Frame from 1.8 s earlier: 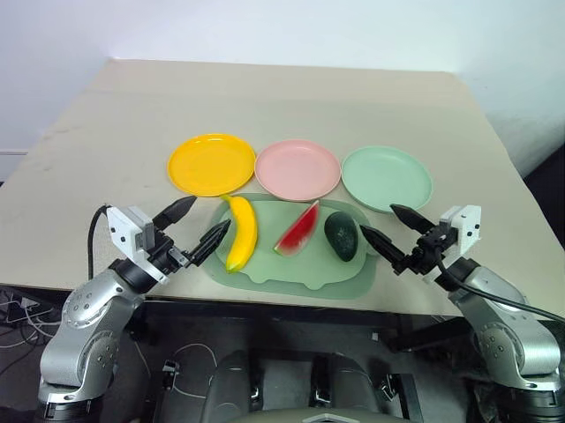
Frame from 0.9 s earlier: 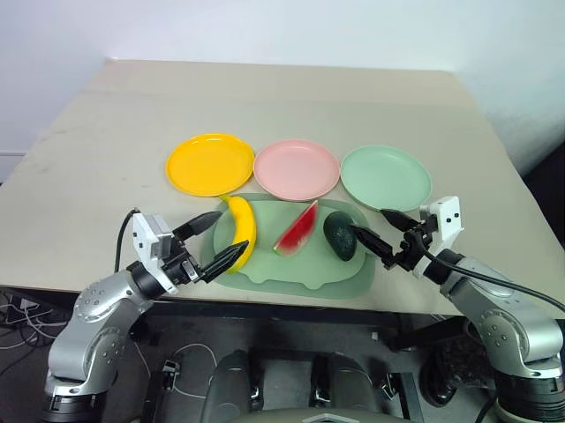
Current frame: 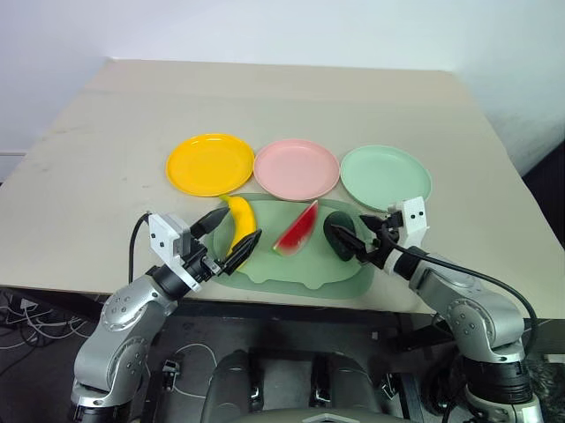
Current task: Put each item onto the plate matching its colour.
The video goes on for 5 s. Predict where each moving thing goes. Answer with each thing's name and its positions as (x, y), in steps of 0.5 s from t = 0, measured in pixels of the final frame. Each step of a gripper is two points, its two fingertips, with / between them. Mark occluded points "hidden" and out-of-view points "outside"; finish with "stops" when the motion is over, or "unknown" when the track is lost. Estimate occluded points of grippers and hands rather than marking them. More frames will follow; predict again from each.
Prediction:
dark green avocado: (340, 235) (341, 233) (356, 192) (371, 179) (383, 172) (388, 172) (387, 171) (385, 172) (385, 173) hidden hidden
watermelon slice: (298, 231) (298, 231) (298, 231) (293, 230) (291, 230) (292, 230) (291, 230) (291, 230) (291, 231) (289, 233) (280, 210)
left gripper: (230, 208)/(261, 229) (230, 209)/(263, 229) (235, 213)/(268, 236) (225, 225)/(256, 248) (224, 223)/(256, 249) (225, 219)/(259, 247) (221, 221)/(254, 246) (224, 220)/(258, 246) (226, 220)/(260, 246) (225, 218)/(260, 243) (225, 214)/(261, 238)
right gripper: (329, 225)/(359, 216) (331, 231)/(354, 219) (342, 194)/(367, 180) (357, 181)/(379, 167) (364, 168)/(390, 155) (345, 177)/(375, 159) (311, 215)/(317, 177) (295, 237)/(275, 198) (291, 243)/(266, 212) (294, 246)/(272, 219) (284, 228)/(272, 197)

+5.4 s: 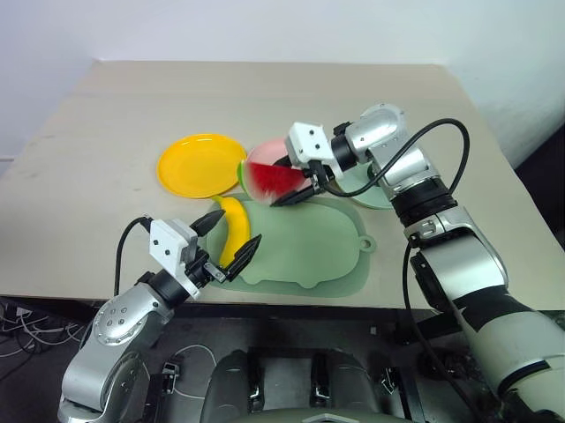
watermelon slice: (271, 181) (270, 156) (279, 167) (282, 166) (283, 166) (284, 165) stops
yellow banana: (236, 234) (233, 234) (231, 234) (231, 234) (232, 234) (234, 234) (236, 234) (235, 225) (234, 208) (219, 185) (191, 157)
left gripper: (225, 210)/(261, 234) (219, 212)/(256, 237) (216, 213)/(253, 238) (216, 208)/(253, 232) (206, 209)/(245, 228) (202, 209)/(243, 223) (203, 208)/(245, 217) (210, 204)/(249, 213) (215, 201)/(249, 208) (206, 189)/(237, 193) (179, 164)/(209, 166)
right gripper: (270, 205)/(269, 167) (268, 177)/(276, 154) (276, 183)/(282, 159) (270, 169)/(284, 141) (296, 197)/(312, 168) (313, 214)/(329, 186) (321, 220)/(340, 193) (319, 225)/(338, 198) (313, 231)/(332, 203) (305, 237)/(324, 208) (296, 241)/(315, 211)

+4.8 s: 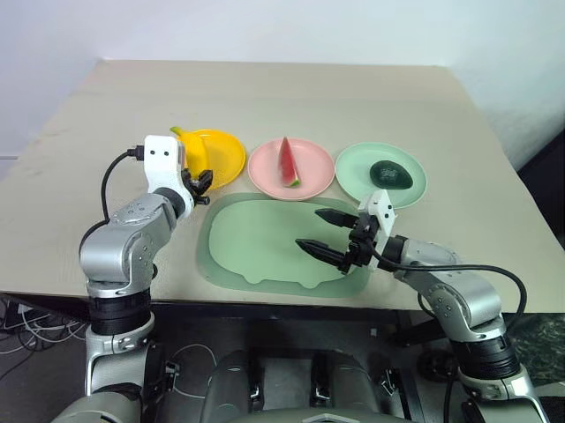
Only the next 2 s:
yellow banana: (192, 160) (187, 152) (191, 147) (198, 154) (206, 158)
left gripper: (181, 169)/(212, 171) (175, 154)/(202, 157) (178, 148)/(208, 156) (186, 155)/(218, 169) (191, 167)/(224, 189)
right gripper: (295, 241)/(314, 211) (298, 241)/(316, 211) (298, 237)/(318, 209) (298, 232)/(320, 205) (298, 229)/(321, 203)

